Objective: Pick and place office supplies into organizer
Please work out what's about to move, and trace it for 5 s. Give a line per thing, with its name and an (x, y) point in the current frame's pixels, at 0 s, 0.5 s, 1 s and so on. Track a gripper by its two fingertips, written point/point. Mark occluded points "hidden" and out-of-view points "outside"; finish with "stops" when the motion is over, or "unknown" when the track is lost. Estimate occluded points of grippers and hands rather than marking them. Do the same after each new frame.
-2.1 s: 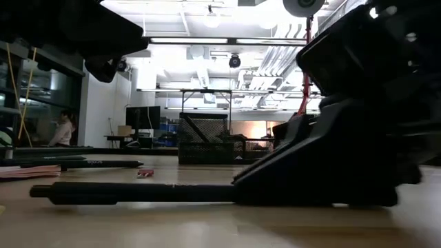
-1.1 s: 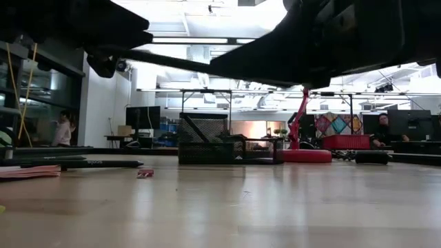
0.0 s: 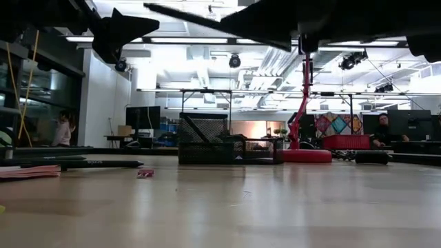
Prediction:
black pen: (197, 20) (191, 21) (186, 19) (185, 19) (183, 18) (185, 35) (191, 55) (194, 71) (192, 83) (184, 103) (186, 116)
robot's left gripper: (158, 10)/outside (157, 3)/outside outside outside outside (156, 1)/outside (175, 34)/(176, 33) (181, 49)/(182, 48) (186, 52)/(187, 51) (189, 75)/(190, 74) (183, 79)/(189, 76)
robot's right gripper: (221, 26)/(222, 27) (211, 27)/(212, 27) (205, 27)/(207, 28) (203, 27)/(204, 28) (203, 26)/(205, 28) (235, 54)/(246, 54) (291, 54)/(304, 51) (294, 64)/(306, 61) (294, 65)/(305, 62) (286, 70)/(298, 67) (284, 75)/(296, 72)

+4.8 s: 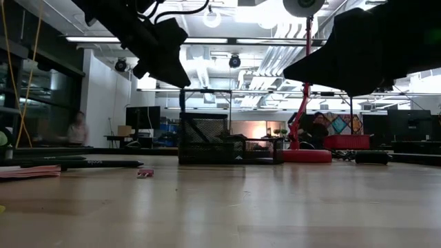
black pen: (183, 113) (190, 120) (197, 127) (205, 134) stops
black pen: (81, 165) (81, 165) (81, 165) (81, 165) (81, 165) (81, 165) (83, 165) (89, 161) (96, 152) (101, 145) (106, 138)
robot's left gripper: (184, 80)/(188, 78) (198, 55)/(204, 47) (181, 12)/outside (137, 54)/(131, 39) (114, 123)/(115, 118) (105, 156)/(108, 156) (103, 160)/(104, 160) (110, 153)/(110, 153) (122, 139)/(122, 139) (133, 125)/(133, 125) (134, 125)/(134, 124)
robot's right gripper: (284, 73)/(296, 70) (279, 81)/(289, 78) (235, 67)/(233, 77) (214, 85)/(215, 93) (225, 107)/(224, 111) (226, 110)/(225, 114) (226, 113)/(226, 117) (222, 110)/(224, 111) (198, 107)/(198, 111) (177, 96)/(180, 101) (176, 117)/(179, 118)

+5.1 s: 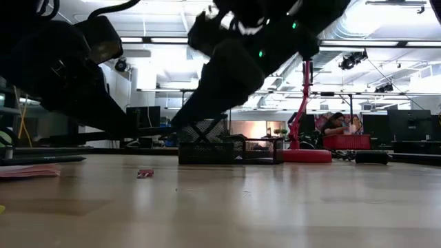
robot's left gripper: (136, 122)/(135, 121) (137, 119)/(137, 118) (138, 118)/(138, 117) (137, 118)/(137, 117) (137, 122)/(135, 118) (125, 54)/(109, 35) outside outside outside outside outside
robot's right gripper: (172, 126)/(175, 127) (162, 124)/(163, 127) (156, 141)/(157, 142) (152, 135)/(152, 135) (160, 145)/(160, 145) (146, 131)/(146, 131) (120, 80)/(120, 80) outside outside outside outside

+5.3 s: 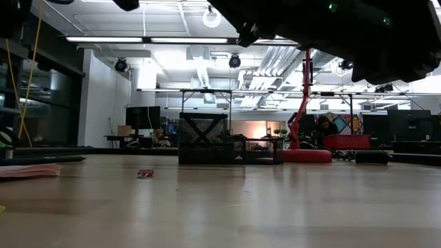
black pen: hidden hidden hidden (200, 0) (203, 20) (210, 53) (206, 83) (201, 112) (201, 131) (203, 136) (203, 136)
robot's left gripper: outside outside outside outside outside (208, 21)/(209, 20) (204, 53)/(205, 52) (203, 77)/(204, 77) (202, 75)/(209, 70) (217, 34)/(217, 22) outside
robot's right gripper: outside outside outside (215, 42)/(219, 51) (260, 77)/(259, 84) (278, 70)/(273, 79) (278, 70)/(273, 79) (279, 76)/(273, 84) (278, 78)/(273, 86) (276, 80)/(272, 87) (270, 83)/(261, 93)

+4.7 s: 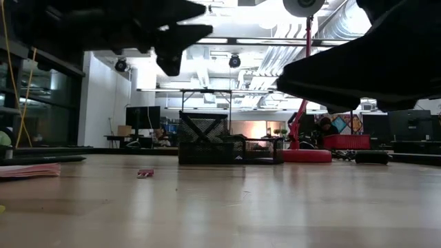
robot's left gripper: (212, 17)/(206, 0) outside (81, 1)/outside outside outside outside outside outside (40, 41)/outside (43, 31)/outside (49, 40)/(7, 11)
robot's right gripper: (282, 75)/(274, 85) (260, 105)/(255, 114) (258, 100)/(246, 109) (139, 64)/(132, 75) (94, 24)/(94, 41) outside outside (349, 7)/(333, 19) (364, 31)/(352, 40) (371, 33)/(360, 41) (372, 37)/(362, 44)

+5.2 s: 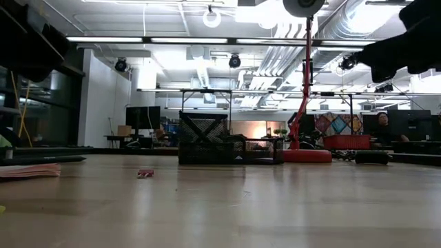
robot's left gripper: (53, 40)/(13, 12) (52, 41)/(12, 13) (6, 59)/outside outside outside outside outside outside outside outside outside
robot's right gripper: (362, 51)/(354, 56) (350, 51)/(344, 56) (347, 54)/(342, 58) (347, 54)/(342, 59) (348, 58)/(342, 63) (348, 60)/(342, 65) (348, 65)/(343, 69) (349, 68)/(343, 72) stops

